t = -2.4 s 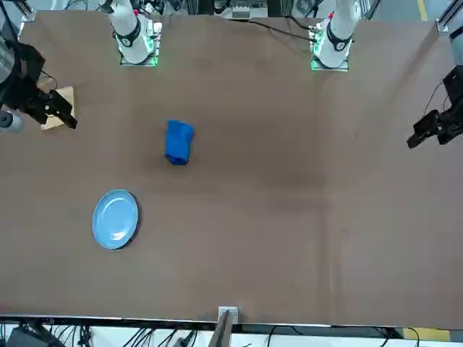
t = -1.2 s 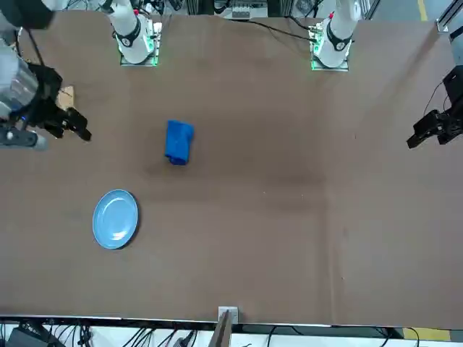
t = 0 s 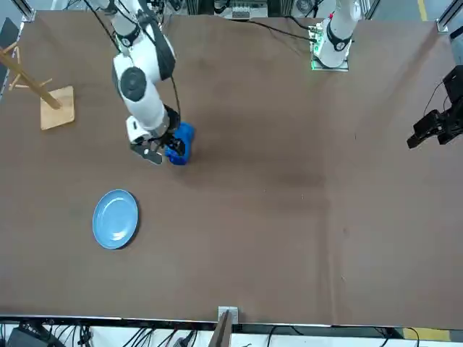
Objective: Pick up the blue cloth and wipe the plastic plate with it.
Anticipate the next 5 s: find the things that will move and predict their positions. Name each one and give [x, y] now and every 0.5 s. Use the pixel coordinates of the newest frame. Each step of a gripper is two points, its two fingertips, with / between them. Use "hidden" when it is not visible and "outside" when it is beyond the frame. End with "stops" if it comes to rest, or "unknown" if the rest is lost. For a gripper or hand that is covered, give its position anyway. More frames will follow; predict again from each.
blue cloth: [179, 142] [179, 142] [179, 142] [179, 143] [179, 143] [179, 144] [178, 147] [173, 155] [162, 165] [144, 166] [122, 172]
left gripper: [181, 155]/[184, 147] [186, 150]/[191, 141] [189, 148]/[195, 137] [189, 149]/[194, 137] [188, 150]/[193, 139] [187, 150]/[191, 141] [185, 151]/[189, 145] [179, 158]/[182, 152] [167, 169]/[170, 162] [147, 172]/[150, 166] [123, 178]/[126, 171]

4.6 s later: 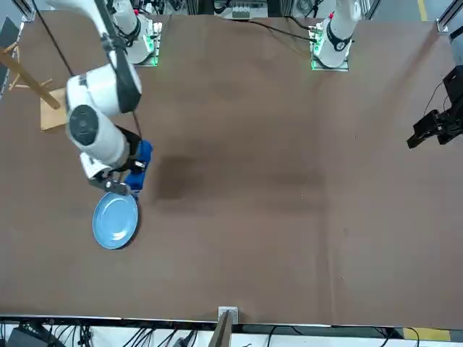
blue cloth: [139, 166] [117, 174] [103, 188] [101, 198] [102, 206] [104, 214] [105, 215] [105, 215] [106, 215] [112, 217] [117, 219]
left gripper: [141, 172]/[144, 166] [117, 180]/[120, 173] [103, 192]/[106, 186] [102, 202]/[105, 196] [105, 210]/[107, 204] [107, 218]/[109, 212] [111, 220]/[113, 215] [111, 220]/[113, 215] [112, 220]/[114, 215] [117, 223]/[119, 217] [122, 226]/[124, 220]

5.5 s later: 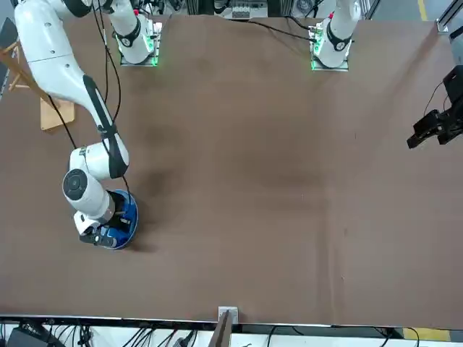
blue cloth: [122, 220] [116, 225] [111, 226] [113, 220] [119, 216] [125, 218] [125, 220] [123, 222] [120, 224] [118, 226] [116, 227]
left gripper: [127, 228]/[130, 223] [121, 230]/[123, 224] [117, 230]/[119, 223] [119, 224]/[121, 217] [125, 221]/[127, 215] [131, 224]/[134, 218] [131, 226]/[133, 219] [129, 227]/[131, 220] [126, 228]/[129, 221] [124, 229]/[126, 222] [122, 230]/[124, 223]

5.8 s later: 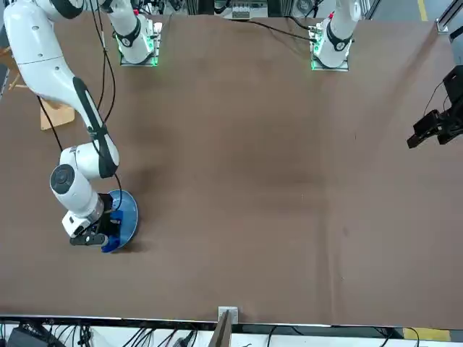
blue cloth: [112, 230] [112, 228] [114, 221] [115, 217] [120, 220] [121, 225] [116, 231] [112, 224] [112, 216] [117, 216] [118, 218]
left gripper: [118, 232]/[120, 225] [118, 231]/[120, 224] [119, 225]/[121, 218] [121, 222]/[123, 214] [125, 224]/[127, 218] [126, 230]/[128, 224] [122, 235]/[124, 228] [117, 230]/[119, 224] [117, 223]/[119, 217] [122, 222]/[124, 217] [123, 225]/[125, 220]

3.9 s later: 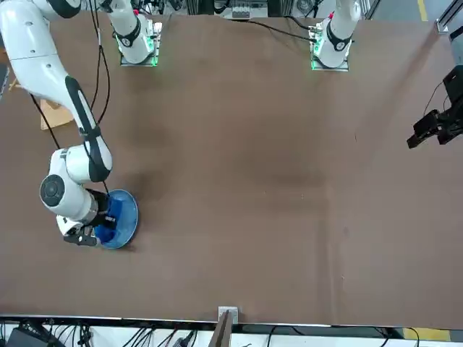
blue cloth: [109, 219] [116, 215] [119, 219] [113, 217] [106, 215] [111, 220] [115, 218] [127, 201] [147, 176] [163, 152] [172, 134]
left gripper: [114, 226]/[116, 220] [122, 221]/[124, 216] [124, 226]/[127, 220] [118, 225]/[120, 220] [111, 224]/[113, 219] [114, 229]/[116, 224] [116, 227]/[119, 222] [129, 209]/[131, 203] [151, 182]/[153, 176] [170, 157]/[172, 151] [180, 140]/[183, 134]

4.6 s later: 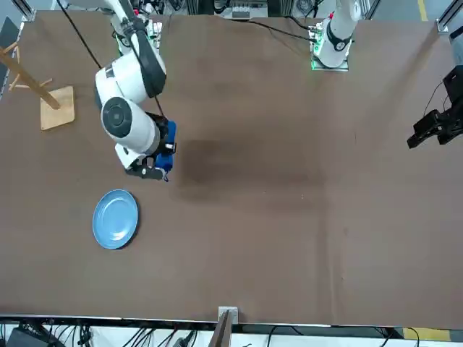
blue cloth: [166, 147] [174, 130] [175, 131] [179, 147] [180, 153] stops
left gripper: [173, 153]/[175, 146] [183, 136]/[185, 129] [184, 135]/[186, 128] [182, 140]/[184, 130] [170, 153]/[172, 140] [139, 169]/[141, 157] [111, 173]/[113, 161] [79, 159]/[81, 151] [58, 147]/[61, 140] [56, 145]/[59, 139] [51, 140]/[54, 134]

